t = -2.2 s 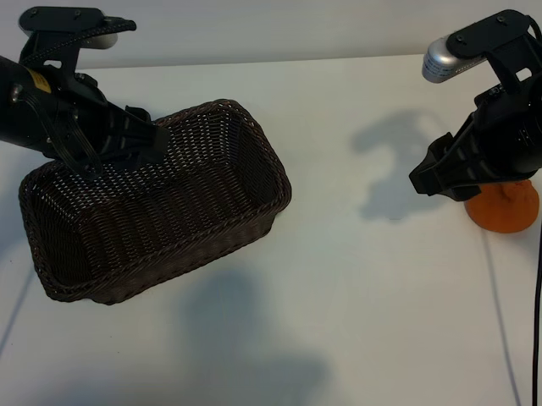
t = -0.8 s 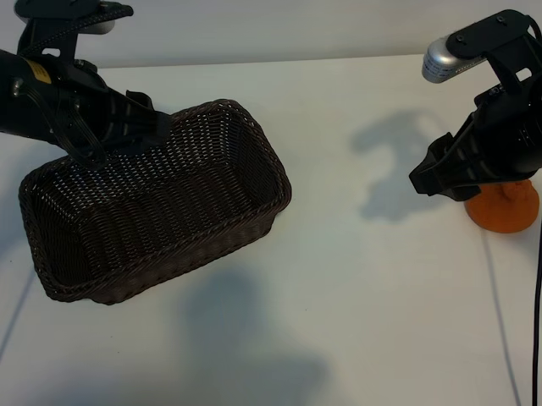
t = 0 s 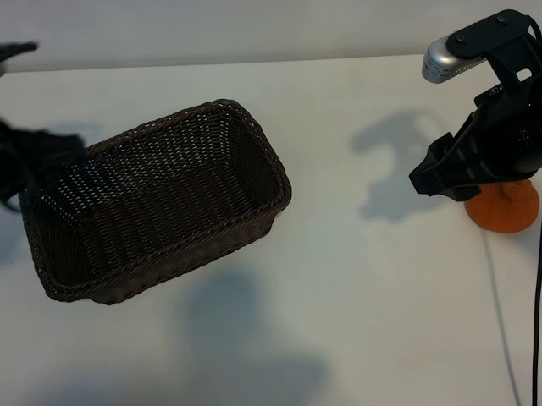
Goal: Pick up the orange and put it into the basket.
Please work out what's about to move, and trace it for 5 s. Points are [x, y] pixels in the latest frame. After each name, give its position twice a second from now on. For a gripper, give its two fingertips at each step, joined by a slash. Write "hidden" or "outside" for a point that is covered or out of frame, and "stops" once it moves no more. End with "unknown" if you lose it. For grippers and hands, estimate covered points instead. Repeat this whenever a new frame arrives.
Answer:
dark brown wicker basket: [156, 203] [156, 203] [156, 203] [156, 203] [156, 203] [156, 203] [158, 202] [160, 201] [165, 204] [176, 212] [163, 233]
robot's left gripper: outside/[52, 173] outside/[47, 212] [14, 237]/[61, 218] [20, 241]/[66, 224] [32, 250]/[77, 233] [49, 261]/[92, 244] [51, 261]/[93, 244] [67, 274]/[109, 259] [71, 274]/[102, 263] [74, 269]/[104, 258] [50, 244]/[77, 230]
robot's right gripper: [419, 182]/[459, 162] [420, 183]/[460, 163] [420, 186]/[460, 166] [421, 189]/[461, 168] [422, 191]/[461, 170] [422, 191]/[462, 171] [423, 195]/[463, 174] stops

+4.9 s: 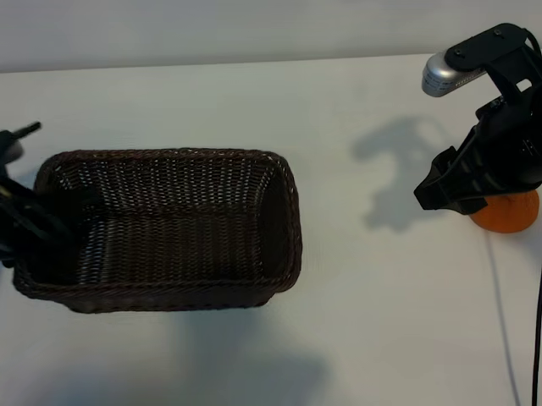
dark brown wicker basket: [161, 229] [173, 252] [191, 219] [201, 177] [215, 155] [267, 155] [267, 162] [265, 156] [265, 147] [279, 144] [302, 153]
robot's left gripper: [53, 248]/[80, 236] [64, 221]/[88, 206] [83, 190]/[104, 174] [90, 157]/[107, 138] [106, 151]/[122, 131] [159, 145]/[175, 125] [164, 161]/[180, 141] [155, 160]/[171, 139] [154, 159]/[170, 138] [175, 128]/[190, 106] [204, 159]/[220, 139]

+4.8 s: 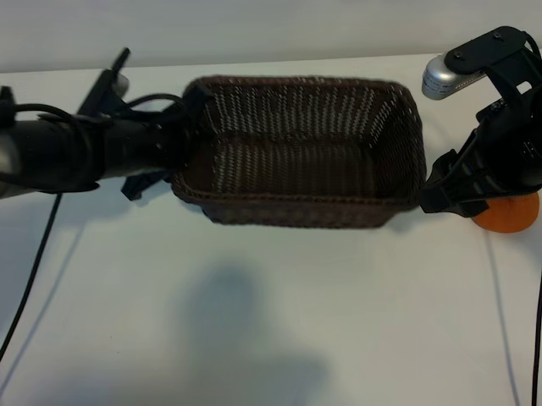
dark brown wicker basket: [301, 151] [305, 156] [308, 154] [311, 151] [315, 151] [318, 152] [322, 154] [327, 158] [328, 163] stops
robot's left gripper: [196, 149]/[212, 128] [203, 159]/[219, 138] [204, 161]/[225, 136] [199, 139]/[231, 109] [203, 123]/[234, 95] [206, 131]/[236, 105] [211, 134]/[241, 109] [206, 151]/[236, 128] [189, 176]/[222, 158] [158, 126]/[193, 109] [76, 104]/[118, 92]

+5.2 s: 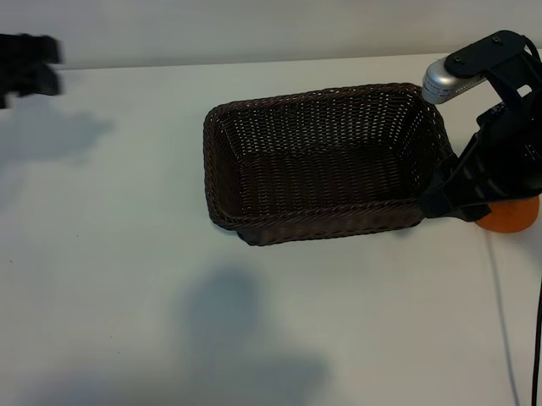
robot's left gripper: [8, 92]/[55, 81] outside outside outside outside outside outside stops
robot's right gripper: [427, 207]/[466, 185] [427, 207]/[466, 186] [427, 207]/[466, 186] [427, 207]/[466, 185] [426, 205]/[465, 183] [426, 203]/[465, 182] [426, 203]/[465, 182] [426, 203]/[465, 182] [465, 160]/[514, 149] [495, 171]/[540, 166] [483, 174]/[528, 171]

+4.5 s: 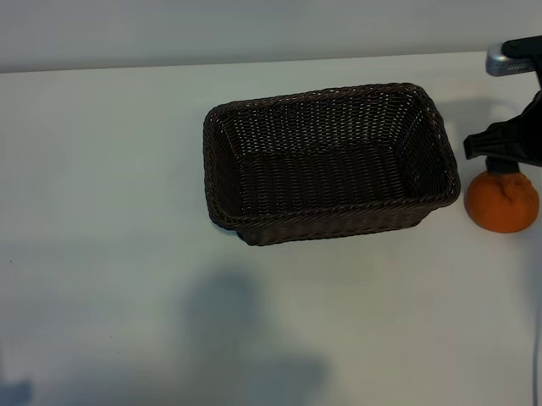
orange: [501, 200] [501, 200] [501, 201] [510, 195] [522, 181] [522, 119] [442, 111] [394, 129] [372, 161] [370, 170] [371, 173]
robot's right gripper: [495, 170]/outside [483, 173]/[528, 170] [494, 189]/[538, 188] [513, 195]/[520, 195] [520, 174]/[527, 173] [527, 107]/[534, 106] [442, 95]/[449, 93] [386, 107]/[392, 105] [369, 156]/[374, 154] [346, 163]/[385, 152] [355, 114]/[397, 100]

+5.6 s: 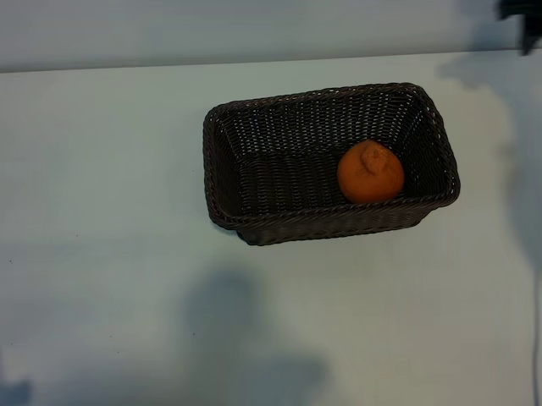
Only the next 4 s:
robot's right gripper: [526, 48]/outside outside outside outside outside outside outside outside outside

